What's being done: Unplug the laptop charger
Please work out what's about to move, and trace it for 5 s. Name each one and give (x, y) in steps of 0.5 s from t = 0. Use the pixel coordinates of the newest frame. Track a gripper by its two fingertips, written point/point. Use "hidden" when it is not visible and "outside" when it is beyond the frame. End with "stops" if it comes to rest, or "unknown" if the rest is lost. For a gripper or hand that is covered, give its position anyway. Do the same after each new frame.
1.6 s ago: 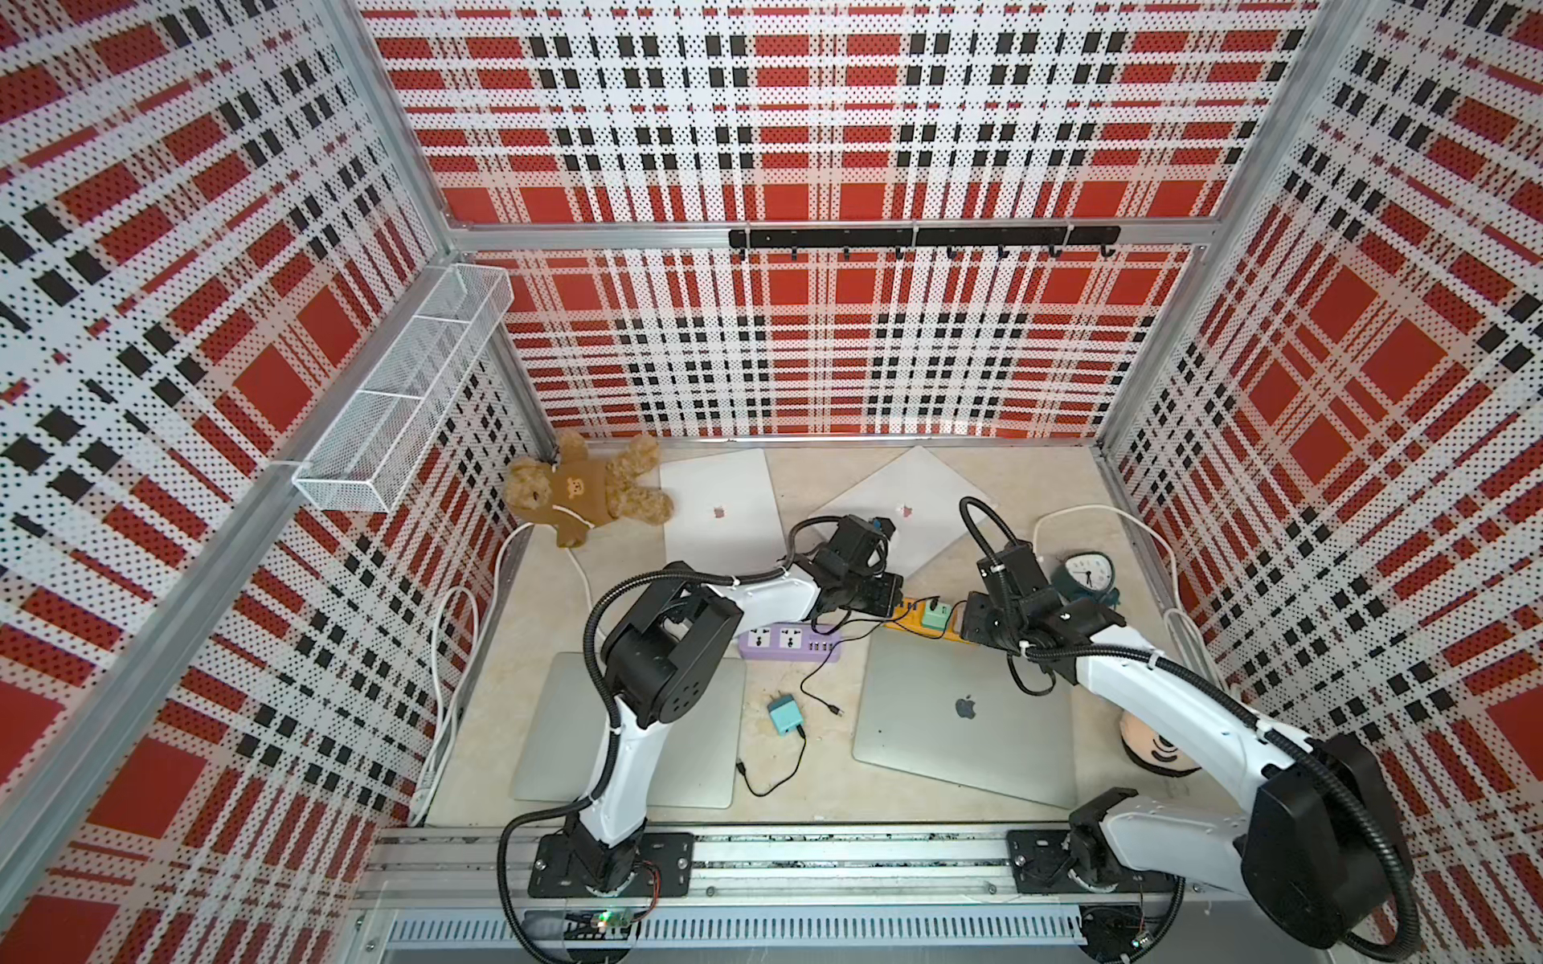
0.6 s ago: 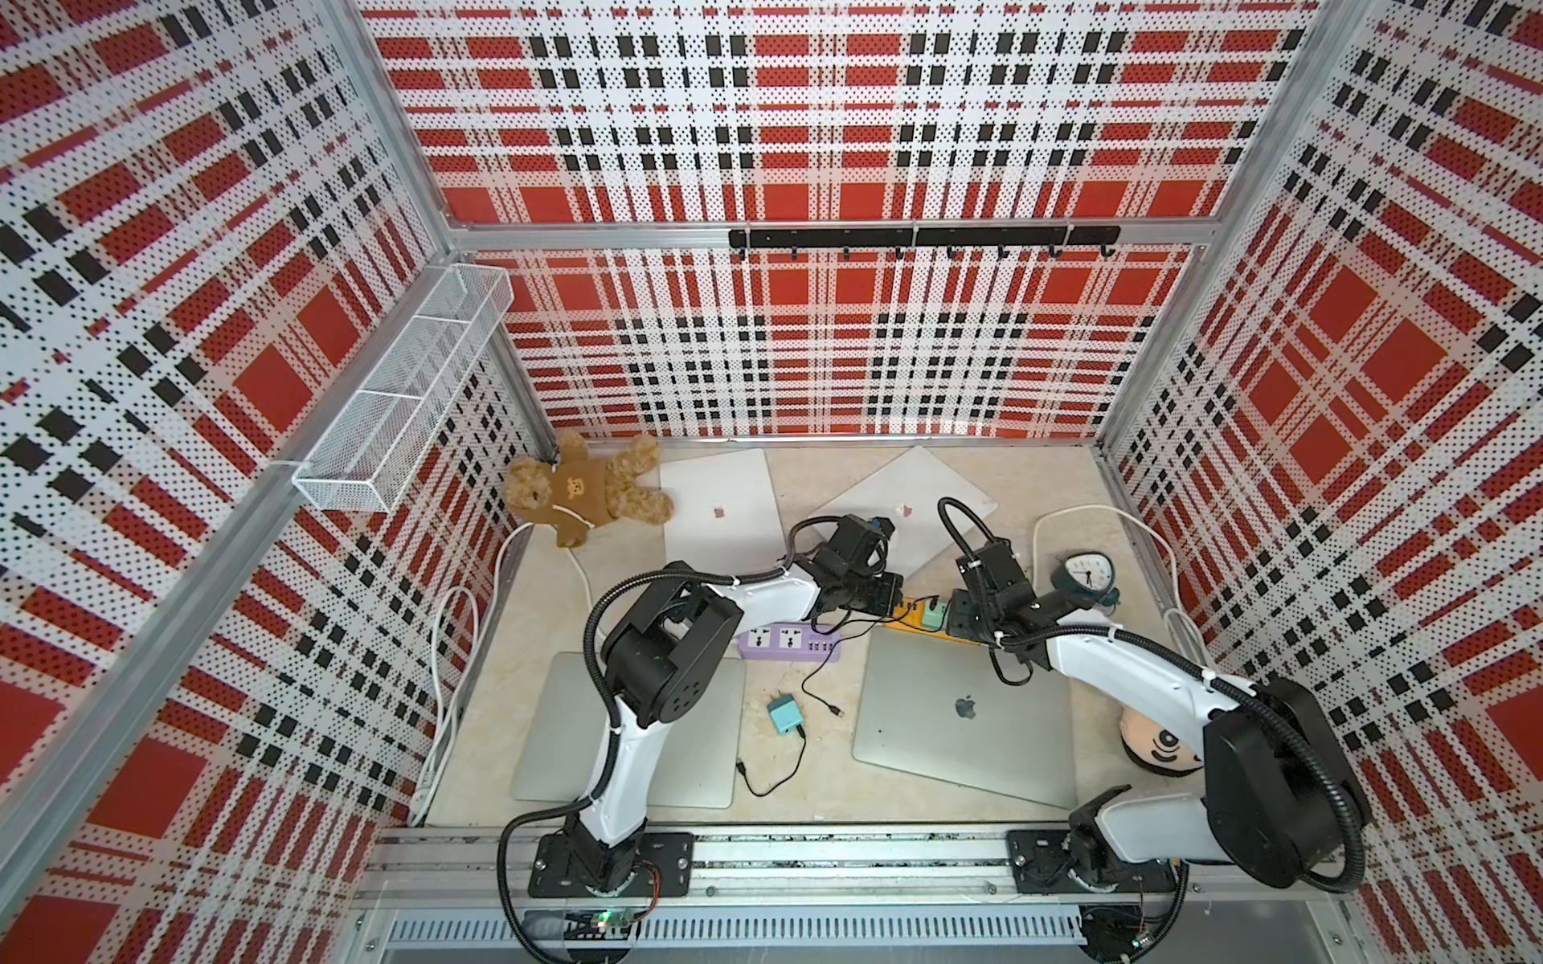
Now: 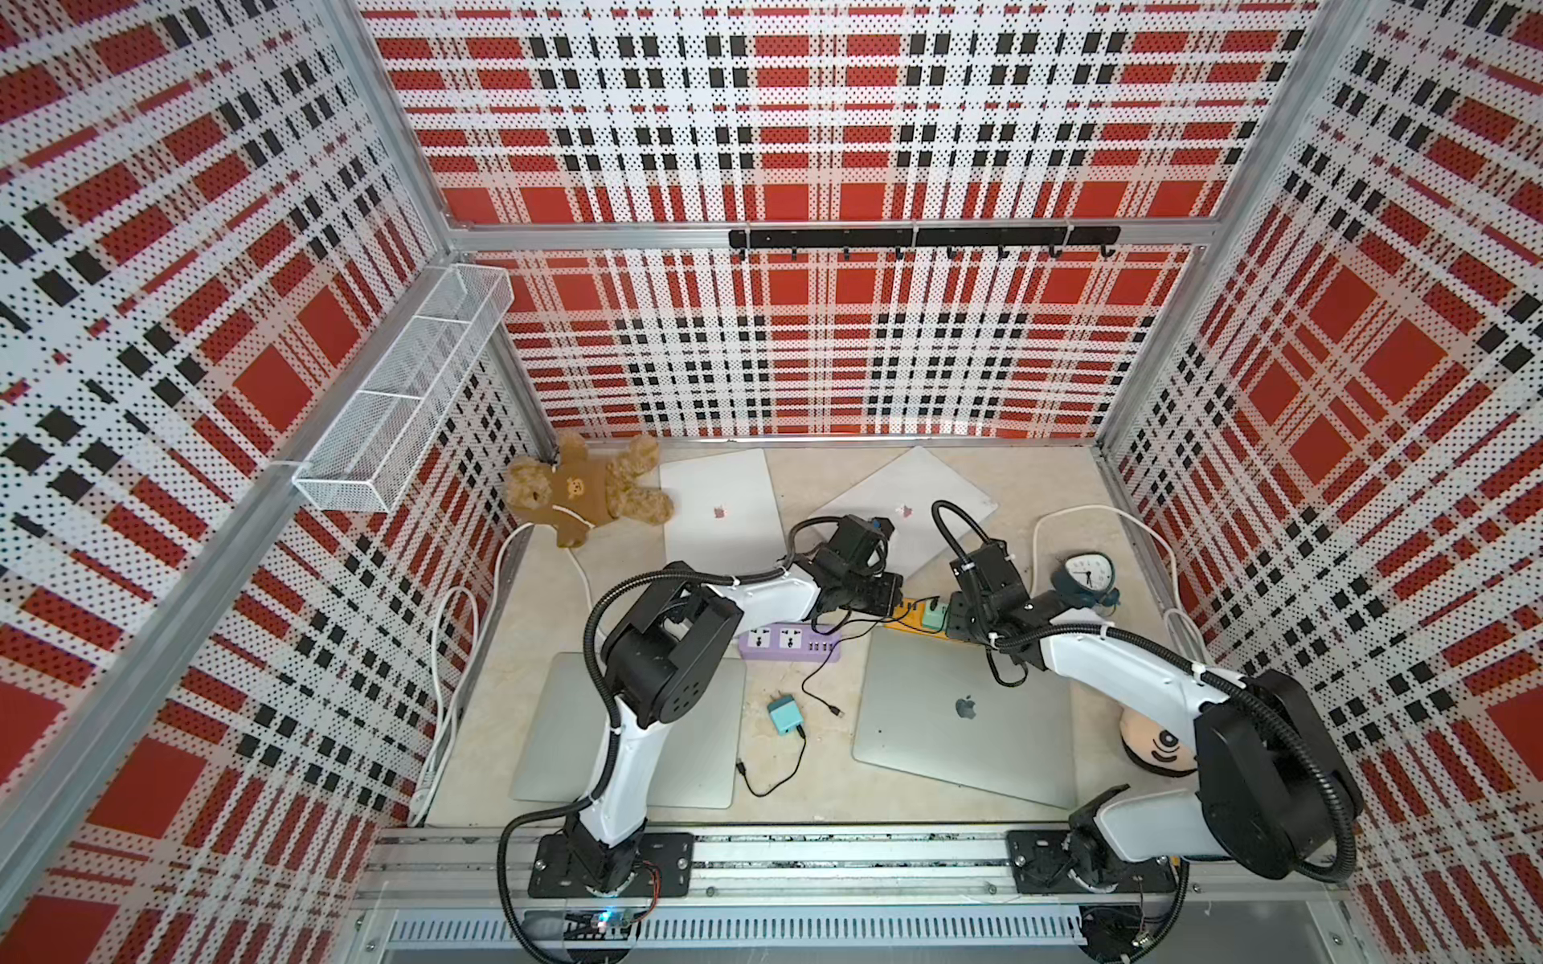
robot's left gripper: (901, 600)/(902, 600) (901, 600)/(902, 600) (901, 599)/(903, 599) (901, 598)/(902, 599) (902, 599)/(904, 599) (903, 598)/(904, 598) (902, 599)/(904, 599) (902, 600)/(903, 600) (902, 586)/(904, 587) (882, 574)/(883, 574) (828, 564)/(830, 564)
robot's right gripper: (955, 613)/(981, 618) (959, 614)/(984, 621) (954, 613)/(979, 618) (958, 611)/(983, 618) (957, 611)/(983, 616) (961, 600)/(987, 606) (966, 603)/(992, 609) (960, 606)/(986, 611) (961, 612)/(988, 617) (942, 638)/(969, 642) (856, 657)/(883, 654)

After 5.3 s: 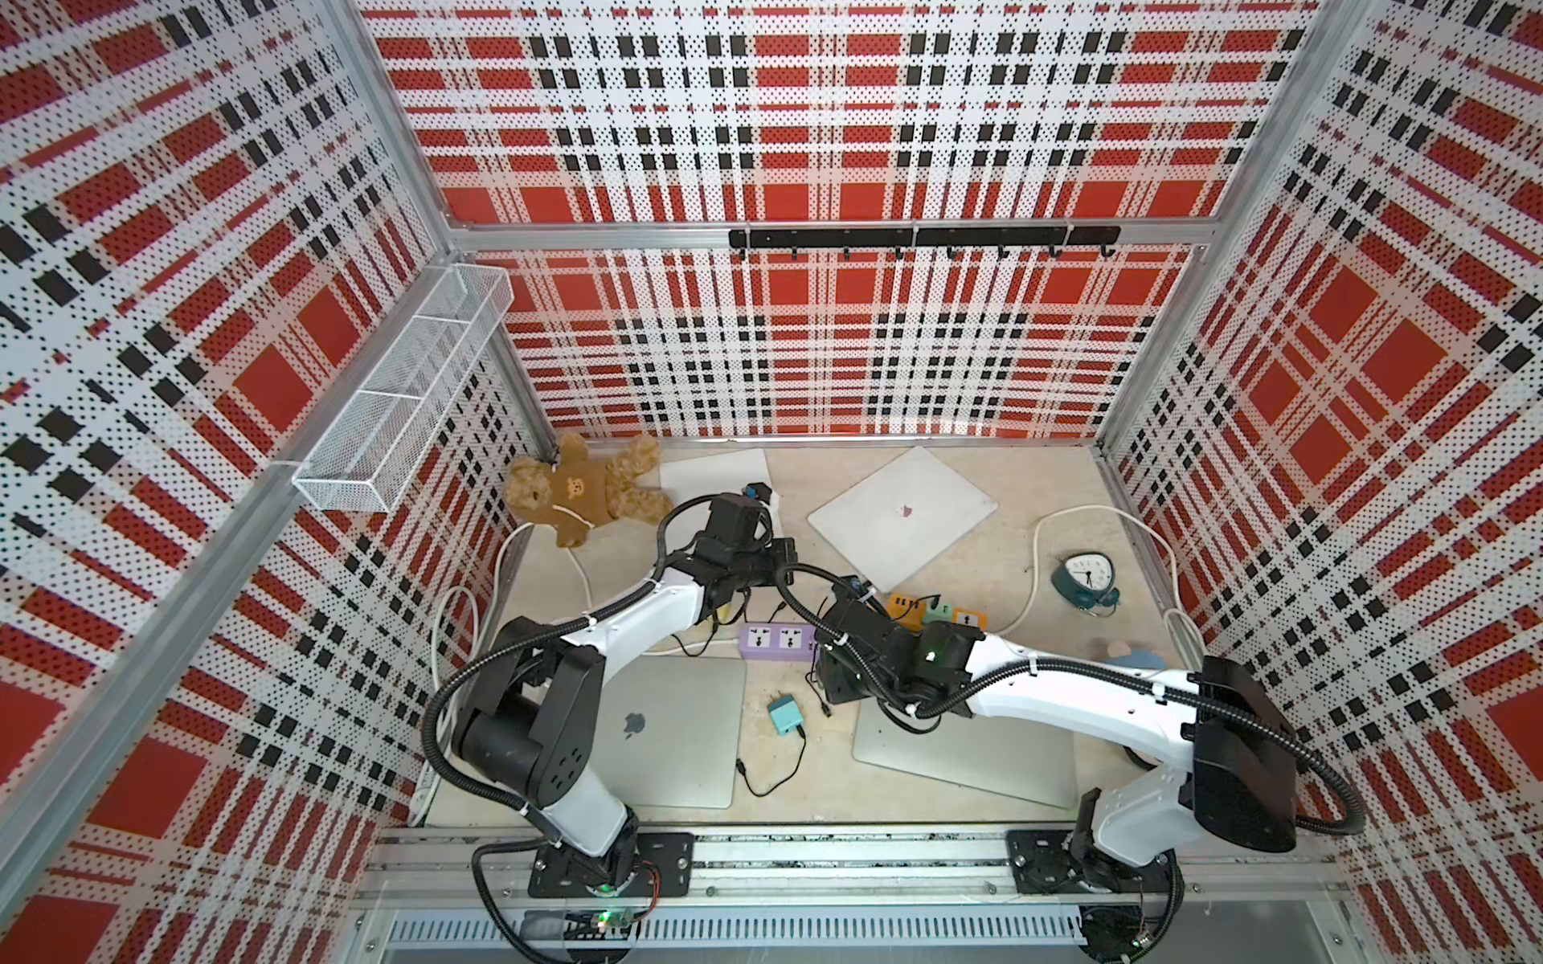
pink charger: hidden hidden hidden (861, 745) (835, 752) (835, 761) stops
robot's left gripper: (795, 558)/(797, 558) (787, 564)/(788, 563) (788, 565)/(789, 565) (787, 567)/(789, 567) (782, 572)/(784, 571) (769, 573)/(771, 572) (760, 573)/(761, 573) (741, 560)/(742, 559) (734, 559)/(735, 559) (733, 562)/(734, 562) (765, 563)/(768, 563)
robot's right gripper: (819, 669)/(846, 664) (818, 683)/(844, 675) (850, 701)/(877, 692) (847, 736)/(874, 729) (820, 747)/(847, 741) (814, 756)/(840, 744) (824, 767)/(846, 749) (827, 779)/(847, 758) (824, 780)/(846, 756) (819, 760)/(850, 729) (861, 650)/(900, 638)

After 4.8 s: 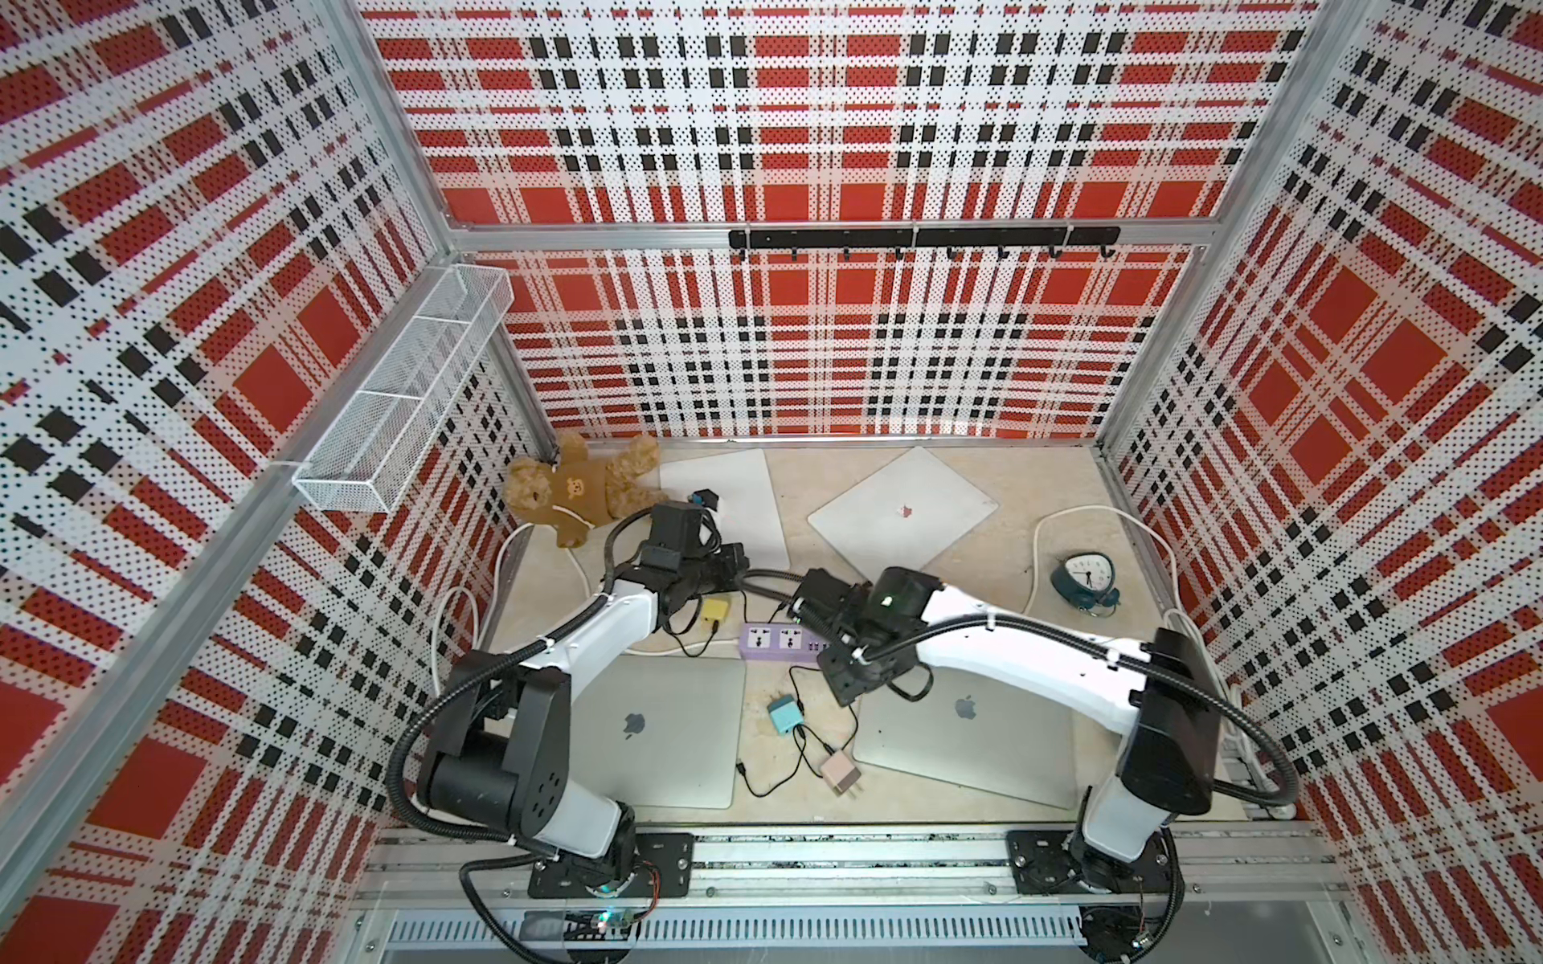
robot's left gripper: (747, 564)/(749, 564) (797, 556)/(802, 557) (835, 562)/(845, 568) (846, 581)/(855, 589) (855, 583)/(865, 592) stops
robot's right gripper: (839, 684)/(876, 664) (887, 613)/(925, 612) (903, 570)/(938, 577) (913, 577)/(946, 586) (920, 572)/(952, 583) (933, 565)/(965, 577) (932, 556)/(962, 569) (919, 557)/(938, 568) (907, 548)/(918, 555) (902, 554)/(912, 560) (901, 559)/(910, 565)

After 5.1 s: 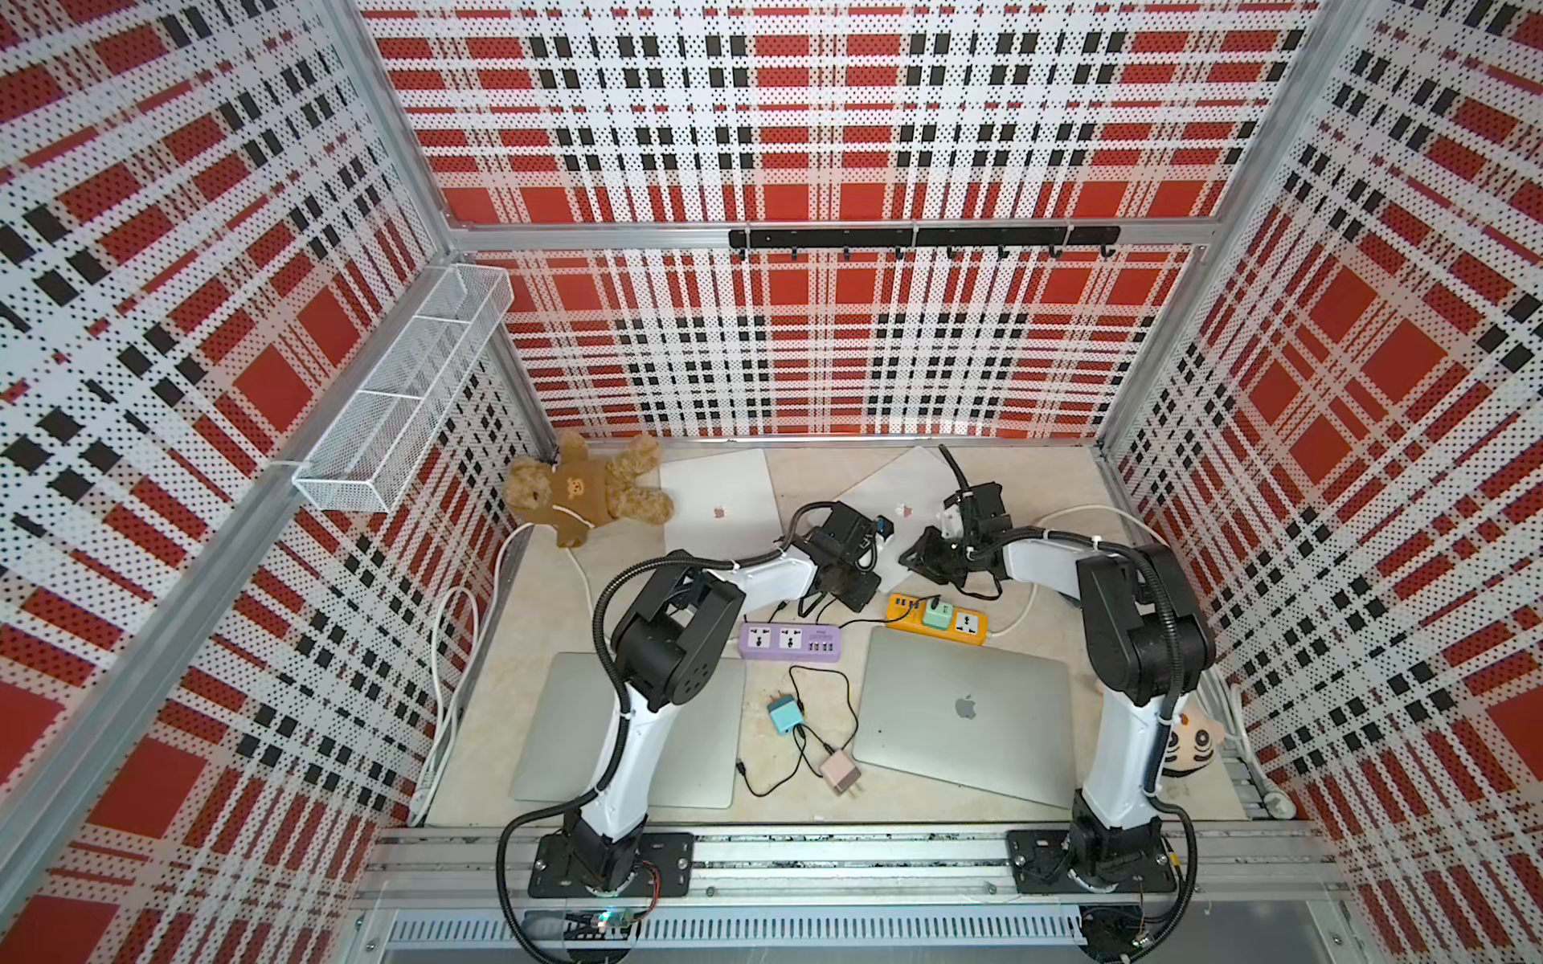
robot's left gripper: (866, 587)/(870, 590) (864, 587)/(868, 590) (861, 589)/(865, 592) (855, 589)/(861, 593) (851, 581)/(860, 588) (852, 579)/(860, 584) (877, 587)/(879, 588) (900, 600)/(902, 600) stops
robot's right gripper: (901, 559)/(910, 564) (902, 558)/(910, 564) (902, 558)/(911, 564) (902, 558)/(911, 564) (904, 557)/(919, 566) (913, 535)/(934, 546) (937, 546)/(961, 558) (964, 555)/(992, 567) (966, 565)/(995, 575) (956, 600)/(989, 607) (940, 614)/(978, 622)

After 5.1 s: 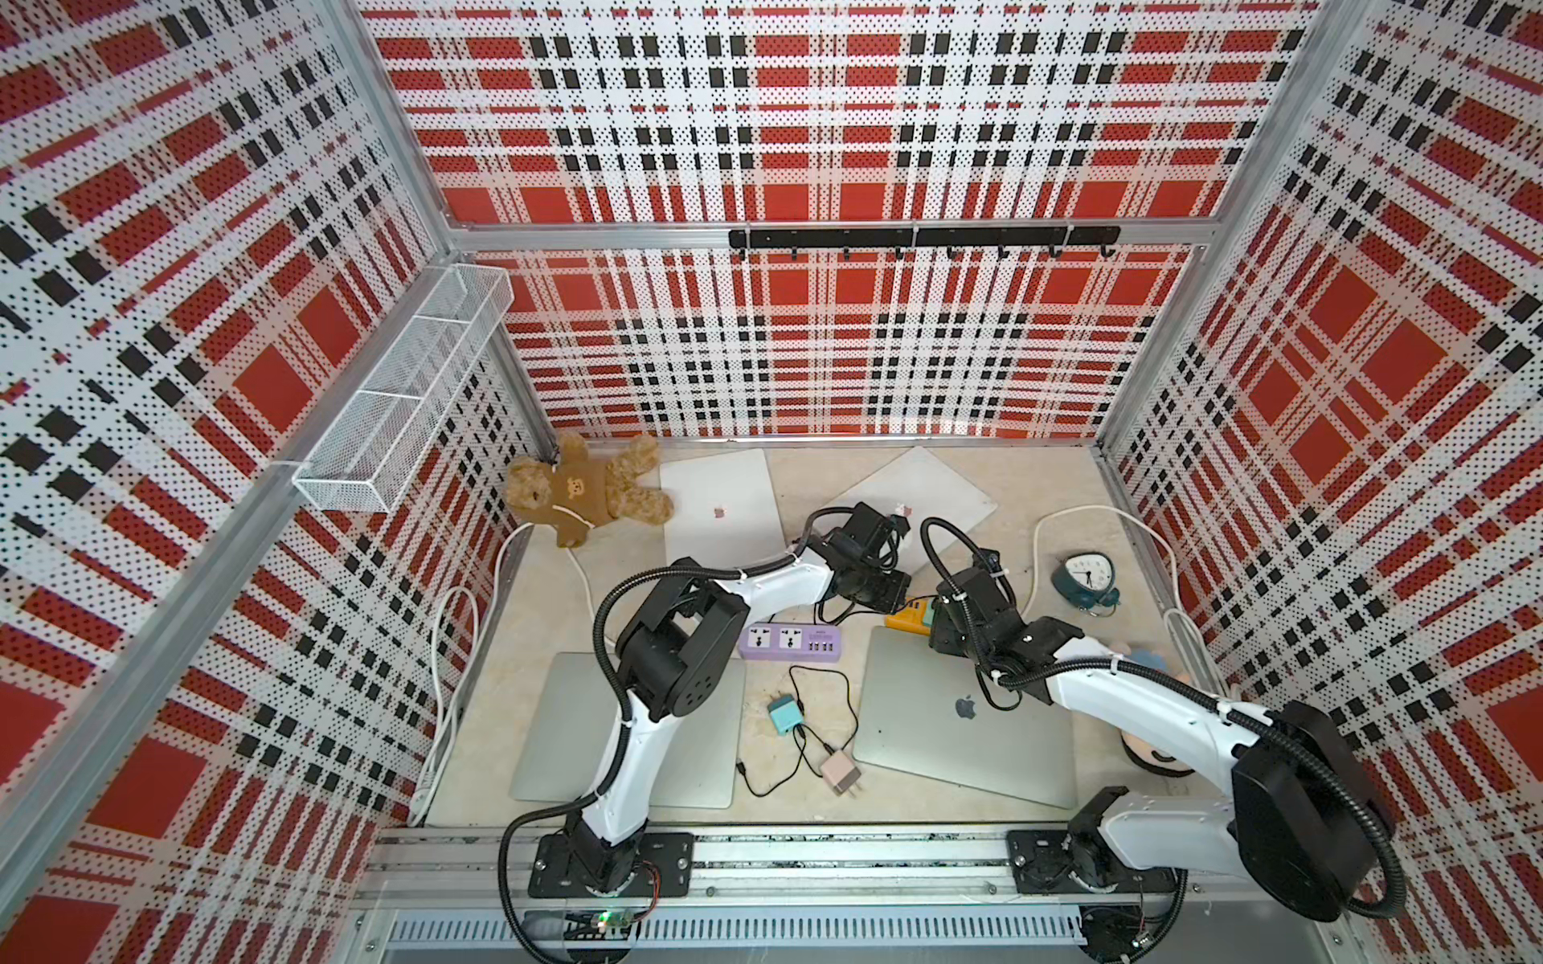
robot's right gripper: (937, 617)/(975, 624) (923, 610)/(961, 616) (919, 608)/(952, 613) (923, 608)/(950, 612) (926, 609)/(951, 614) (926, 609)/(952, 615) (924, 608)/(950, 611) (927, 608)/(952, 613) (926, 608)/(952, 612) (927, 607)/(953, 612) (916, 597)/(942, 601)

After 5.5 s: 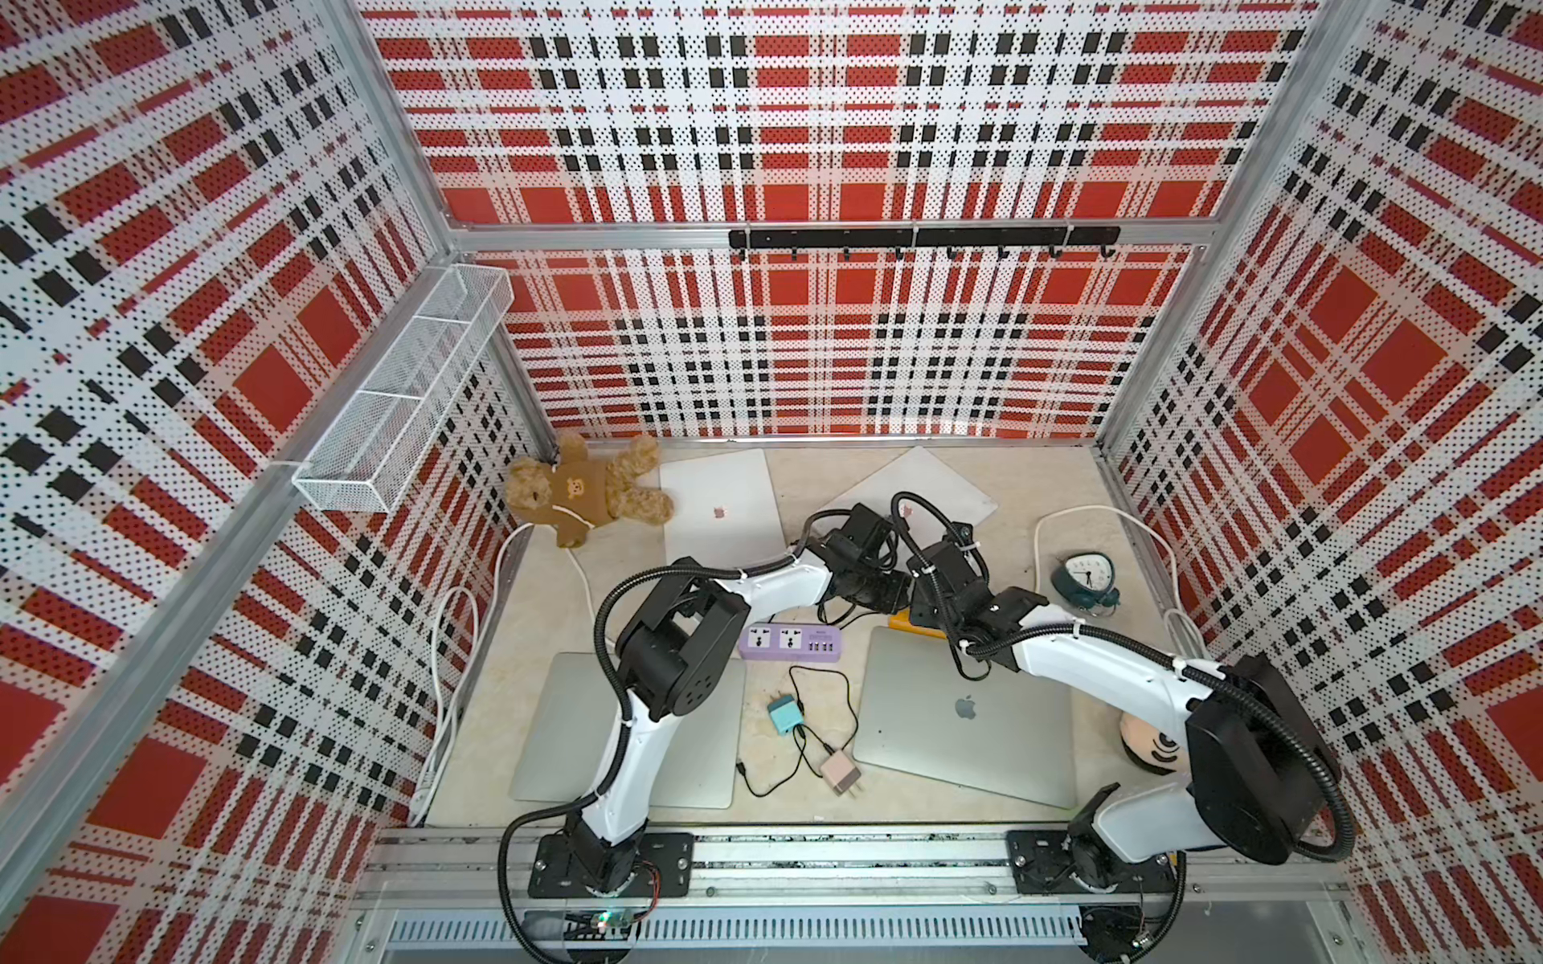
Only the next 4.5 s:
robot's left gripper: (906, 601)/(907, 601) (899, 596)/(901, 596) (884, 564)/(885, 564) (865, 575)/(866, 576) (856, 577)/(857, 577) (858, 575)/(859, 575) (884, 580)/(885, 581) stops
robot's right gripper: (921, 591)/(947, 595) (924, 588)/(951, 592) (933, 581)/(959, 586) (936, 568)/(962, 571) (948, 577)/(973, 580) (959, 585)/(984, 588) (956, 585)/(980, 588) (953, 579)/(977, 582) stops

